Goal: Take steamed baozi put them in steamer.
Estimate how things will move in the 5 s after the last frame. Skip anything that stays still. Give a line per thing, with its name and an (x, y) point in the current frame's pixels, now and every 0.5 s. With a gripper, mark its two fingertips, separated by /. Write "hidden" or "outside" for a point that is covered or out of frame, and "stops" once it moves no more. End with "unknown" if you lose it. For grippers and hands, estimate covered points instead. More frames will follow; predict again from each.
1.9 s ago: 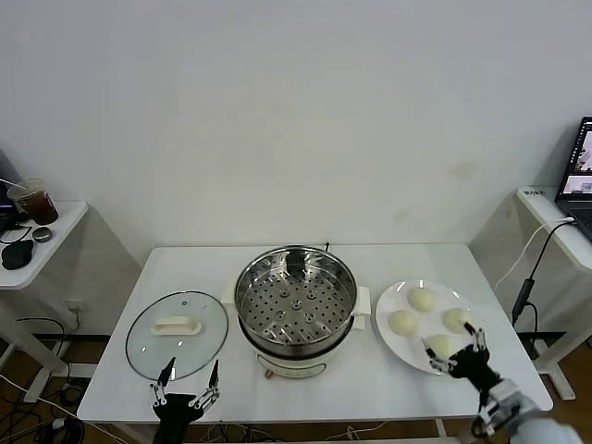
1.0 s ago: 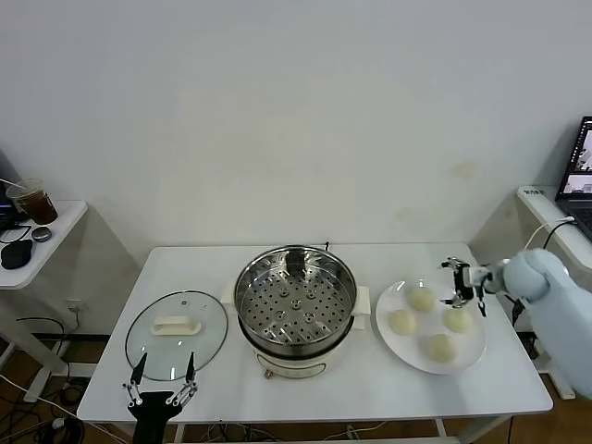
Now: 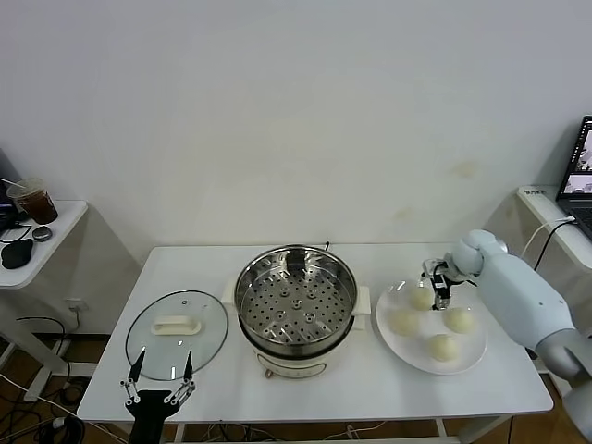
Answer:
white steamed bun: (422, 299) (421, 298) (421, 285) (405, 245) (326, 241) (294, 260) (291, 268) (292, 272) stops
robot's left gripper: (144, 352)/(189, 352) (141, 350)/(187, 351) (139, 350)/(185, 351) (143, 343)/(188, 345) (132, 342)/(179, 343) (121, 344)/(169, 344) (119, 348)/(167, 347) (114, 348)/(162, 346) (110, 342)/(159, 340) (111, 336)/(160, 336) (102, 337)/(152, 336)
robot's right gripper: (419, 282)/(427, 310) (417, 289)/(423, 308) (420, 280)/(424, 294) (386, 227)/(394, 243) (300, 240)/(316, 254) (282, 266)/(301, 271) (285, 273)/(305, 276) (279, 269)/(312, 273) (331, 238)/(361, 259) (405, 273)/(421, 305) (407, 296)/(420, 326)

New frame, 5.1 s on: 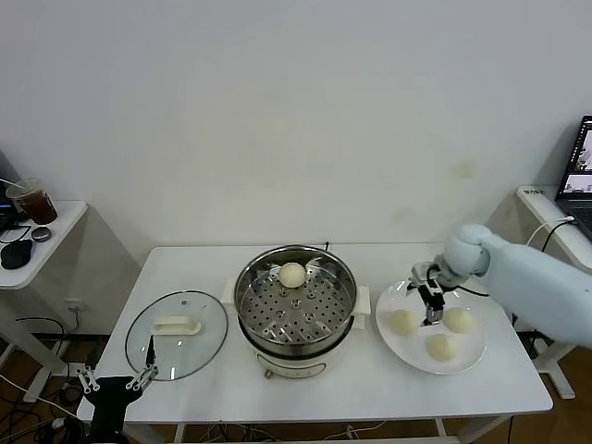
white steamed bun: (402, 322) (402, 321) (403, 314) (410, 284) (352, 245) (285, 281) (267, 300) stops
robot's left gripper: (100, 337)/(151, 336) (99, 341)/(149, 339) (98, 341)/(148, 339) (105, 333)/(154, 333) (108, 327)/(157, 327) (102, 327)/(151, 326) (100, 326)/(150, 325) (100, 325)/(150, 324) (104, 324)/(153, 323) (117, 324)/(164, 324) (126, 328)/(172, 329)
robot's right gripper: (404, 299)/(416, 328) (396, 306)/(408, 334) (398, 312)/(404, 327) (401, 264)/(407, 281) (332, 244)/(337, 262) (278, 281)/(281, 299) (260, 296)/(262, 313) (261, 292)/(262, 310) (283, 268)/(289, 300) (357, 274)/(370, 310) (439, 307)/(456, 344)

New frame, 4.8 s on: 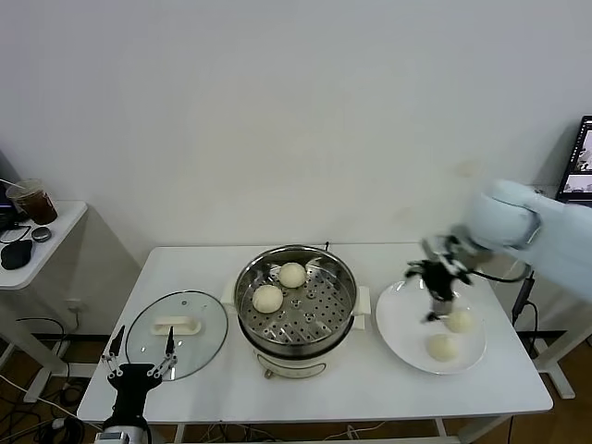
white steamed bun: (442, 347) (442, 347) (442, 347) (444, 346) (446, 334) (406, 264) (314, 271) (303, 305) (300, 319) stops
robot's left gripper: (123, 326)/(170, 327) (123, 331)/(170, 332) (114, 335)/(162, 335) (112, 335)/(160, 335) (110, 333)/(159, 333) (113, 325)/(161, 326) (101, 326)/(151, 326) (93, 329)/(144, 327) (93, 329)/(144, 328) (93, 328)/(144, 326) (101, 320)/(151, 320)
robot's right gripper: (417, 292)/(434, 328) (449, 320)/(467, 355) (440, 327)/(455, 359) (435, 335)/(445, 358) (440, 324)/(446, 341) (392, 254)/(400, 271) (298, 272)/(314, 286) (284, 315)/(304, 320) (291, 326)/(313, 328) (283, 303)/(320, 310) (349, 252)/(376, 279)

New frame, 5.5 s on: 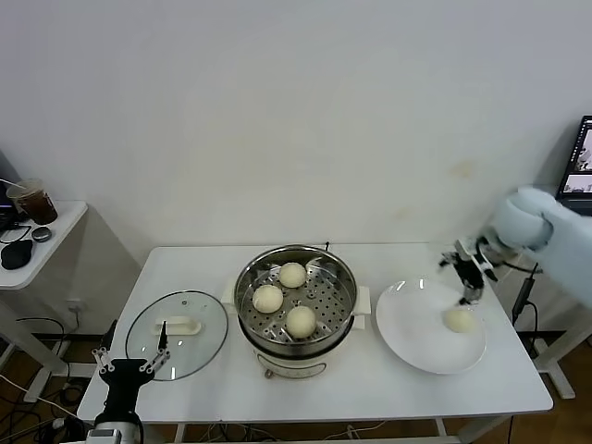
white steamed bun: (458, 320) (458, 320) (458, 320) (457, 313) (440, 288) (384, 252) (323, 276) (320, 291) stops
robot's right gripper: (441, 274)/(456, 306) (464, 294)/(474, 324) (452, 306)/(460, 334) (451, 312)/(456, 329) (445, 280)/(450, 297) (368, 241)/(372, 261) (318, 272)/(321, 292) (318, 285)/(320, 304) (315, 276)/(317, 305) (324, 261)/(325, 295) (341, 230)/(325, 264)

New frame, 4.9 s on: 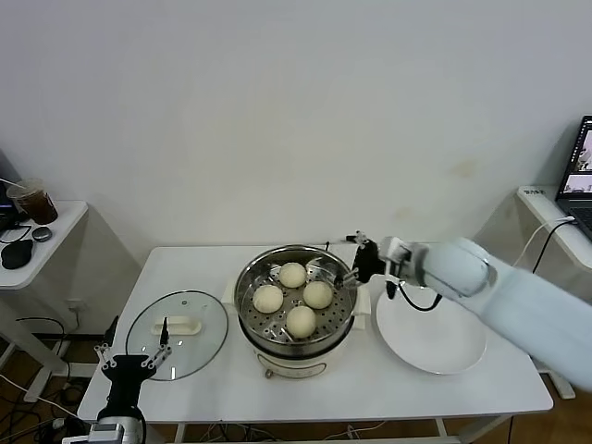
glass lid with white handle: (177, 335) (177, 335) (177, 335) (177, 335) (177, 335) (177, 333) (177, 330) (173, 326) (164, 317) (156, 307) (221, 295)
robot's left gripper: (116, 317)/(163, 318) (127, 319)/(173, 322) (125, 325)/(163, 339) (166, 330)/(176, 351) (172, 308)/(175, 329) (174, 300)/(176, 318) (175, 303)/(176, 310) (166, 303)/(167, 306) (137, 298)/(138, 300) (138, 273)/(141, 275) (216, 253)/(218, 256)
robot's right gripper: (338, 237)/(326, 273) (385, 224)/(353, 249) (489, 276)/(445, 282) (517, 320)/(471, 320) (529, 337)/(481, 335) (526, 341)/(479, 339) (522, 343)/(475, 342) (514, 343)/(468, 342) (500, 342)/(455, 344) (480, 343)/(437, 347) (473, 344)/(431, 348)

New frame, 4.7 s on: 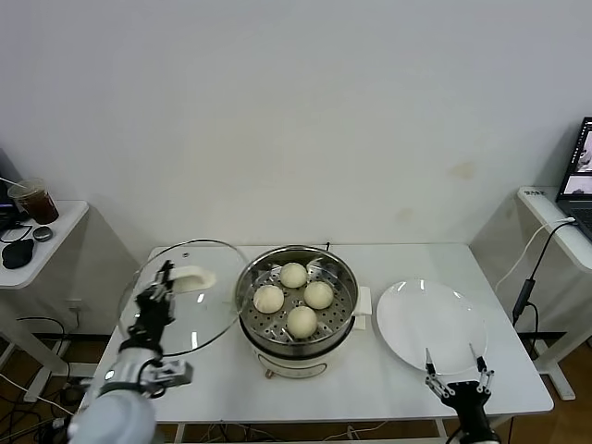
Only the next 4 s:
glass lid with white handle: (184, 298) (245, 293) (292, 290) (296, 294) stops
robot's left gripper: (165, 263)/(167, 266) (247, 252)/(248, 255) (287, 254)/(287, 257) (291, 259)/(291, 262) (294, 262)/(294, 267) (270, 265)/(282, 287) (200, 324)/(242, 339) (162, 381)/(206, 382) (149, 396)/(192, 394)
robot's right gripper: (476, 344)/(433, 348) (473, 343)/(430, 347) (471, 342)/(429, 346) (469, 343)/(427, 348) (464, 343)/(422, 348) (463, 345)/(421, 350) (445, 350)/(405, 357) (421, 367)/(383, 376) (415, 372)/(378, 382)

